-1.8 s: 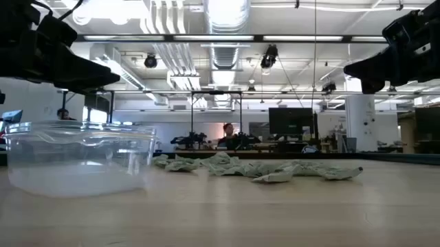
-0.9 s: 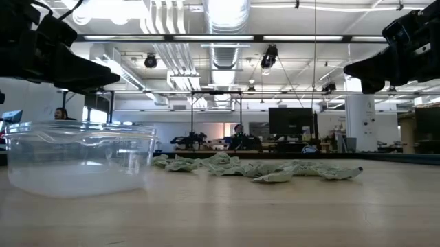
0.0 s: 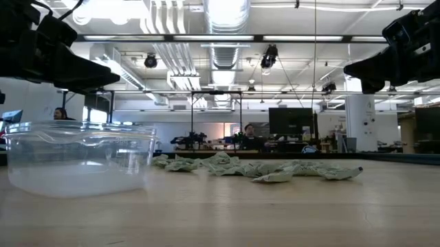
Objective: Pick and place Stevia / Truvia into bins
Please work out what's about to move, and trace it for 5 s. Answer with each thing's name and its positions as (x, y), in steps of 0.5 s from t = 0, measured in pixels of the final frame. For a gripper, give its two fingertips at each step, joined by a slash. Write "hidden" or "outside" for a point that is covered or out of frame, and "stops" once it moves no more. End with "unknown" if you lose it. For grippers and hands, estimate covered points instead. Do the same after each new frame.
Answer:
robot's left gripper: (117, 87)/(109, 83) (117, 87)/(109, 83) (117, 87)/(109, 83) (117, 87)/(109, 83) (121, 49)/(115, 40) (122, 49)/(120, 47) (127, 71)/(121, 70) (149, 101)/(149, 105) (141, 120)/(144, 124) (133, 130)/(137, 132) (135, 134)/(137, 135)
robot's right gripper: (344, 72)/(344, 72) (344, 71)/(344, 71) (344, 66)/(344, 66) (344, 67)/(344, 67) (343, 63)/(343, 63) (344, 67)/(344, 67) (344, 72)/(344, 72) (343, 52)/(343, 52) (344, 46)/(343, 47) (345, 47)/(342, 49) (347, 44)/(340, 52)

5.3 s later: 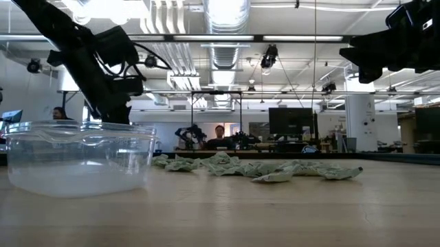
green sweetener packet: (140, 162) (140, 162) (140, 162) (140, 162) (140, 162) (140, 162) (140, 162) (140, 162) (140, 161) (143, 158) (148, 154)
robot's left gripper: (130, 142)/(133, 143) (133, 155)/(136, 157) (135, 154)/(135, 155) (134, 153)/(134, 153) (144, 131)/(144, 131) (131, 141)/(131, 141) (137, 144)/(139, 146) (133, 158)/(138, 159) (139, 156)/(141, 156) (144, 158)/(145, 158) (148, 159)/(148, 159)
robot's right gripper: (348, 44)/(339, 53) (347, 46)/(339, 54) (347, 48)/(340, 55) (347, 49)/(340, 56) (346, 51)/(340, 57) (345, 54)/(339, 60) (345, 54)/(339, 61) (345, 56)/(339, 62) (345, 57)/(339, 62) (344, 62)/(338, 67) (343, 64)/(338, 69)

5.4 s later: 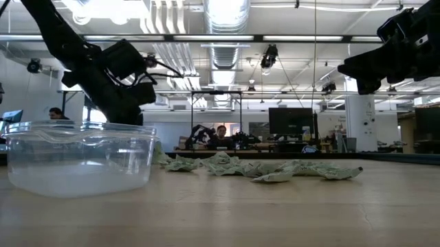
green sweetener packet: (152, 150) (140, 150) (129, 149) (117, 148) (118, 154) (118, 158) stops
green sweetener packet: (318, 169) (318, 169) (318, 169) (318, 169) (318, 169) (318, 169) (318, 169) (317, 169) (307, 144) (256, 96) (162, 69)
green sweetener packet: (291, 166) (291, 166) (291, 166) (291, 166) (291, 166) (291, 166) (291, 166) (290, 164) (287, 159) (282, 156) (278, 161)
robot's left gripper: (152, 148)/(152, 148) (143, 107)/(143, 107) (102, 87)/(102, 87) (121, 106)/(116, 104) (151, 88)/(143, 84) (156, 67)/(152, 64) (155, 70)/(151, 68) (155, 70)/(151, 68) (155, 70)/(151, 68) (152, 74)/(147, 71) (143, 87)/(138, 86)
robot's right gripper: (343, 65)/(338, 70) (343, 68)/(338, 73) (343, 70)/(338, 75) (343, 75)/(338, 79) (359, 103)/(352, 108) (352, 129)/(345, 130) (325, 164)/(319, 162) (325, 176)/(318, 173) (312, 155)/(312, 155) (266, 85)/(266, 85) (170, 77)/(170, 77)

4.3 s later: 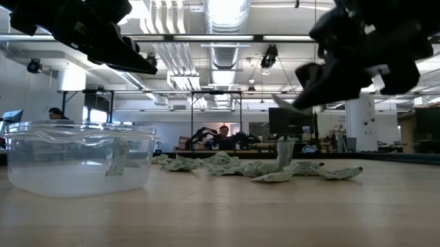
green sweetener packet: (294, 107) (199, 80) (130, 82) (99, 143) (93, 179) stops
green sweetener packet: (128, 163) (128, 163) (128, 163) (128, 163) (128, 163) (128, 163) (127, 163) (126, 158) (117, 119) (97, 96) (93, 135)
robot's left gripper: (155, 70)/(151, 68) (148, 81)/(143, 78) (142, 90)/(136, 89) (140, 92)/(135, 91) (123, 118)/(121, 120) (128, 147)/(123, 153) (128, 162)/(124, 166) (125, 163)/(124, 163) (129, 123)/(129, 123) (79, 101)/(79, 101) (107, 109)/(102, 108)
robot's right gripper: (291, 107)/(291, 107) (209, 85)/(209, 85) (129, 96)/(129, 96) (121, 91)/(120, 91) (216, 85)/(205, 88) (288, 101)/(273, 104) (284, 94)/(272, 97) (284, 95)/(273, 98) (285, 99)/(276, 100) (286, 100)/(277, 102) (290, 106)/(282, 108)

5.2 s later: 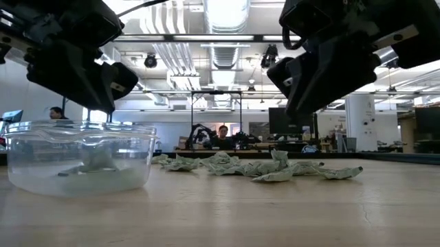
green sweetener packet: (273, 177) (273, 177) (272, 177) (269, 176) (266, 175) (265, 175) (265, 175) (264, 175) (263, 174) stops
robot's left gripper: (109, 112)/(98, 109) (111, 91)/(100, 87) (108, 79)/(96, 74) (106, 80)/(94, 76) (106, 80)/(94, 75) (106, 80)/(94, 75) (106, 80)/(94, 76) (106, 81)/(94, 76) (106, 81)/(94, 76) (107, 81)/(95, 77) (108, 85)/(96, 81)
robot's right gripper: (300, 114)/(291, 116) (291, 148)/(281, 148) (280, 153)/(267, 151) (269, 180)/(260, 177) (265, 180)/(264, 180) (236, 118)/(236, 118) (256, 153)/(249, 148) (269, 171)/(259, 165) (267, 172)/(265, 170) (256, 155)/(256, 155) (262, 163)/(261, 163)

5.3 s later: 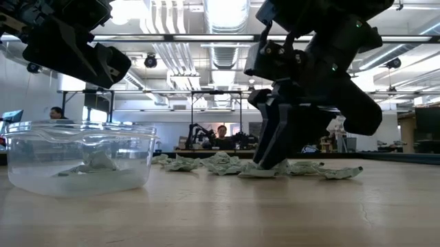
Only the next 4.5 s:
green sweetener packet: (259, 168) (230, 126) (201, 84) (172, 42) (140, 49) (94, 126) (84, 169) stops
robot's left gripper: (108, 85)/(96, 81) (108, 85)/(96, 81) (111, 87)/(99, 83) (141, 87)/(137, 88) (145, 85)/(144, 88) (147, 99)/(146, 102) (152, 116)/(150, 119) (178, 137)/(176, 141) (174, 159)/(172, 163) (167, 164)/(167, 164)
robot's right gripper: (263, 167)/(258, 163) (266, 168)/(265, 167) (244, 145)/(244, 145) (179, 41)/(179, 41) (139, 51)/(139, 51) (104, 102)/(103, 102) (187, 95)/(174, 99) (298, 102)/(285, 104) (314, 78)/(304, 82) (313, 80)/(303, 84)

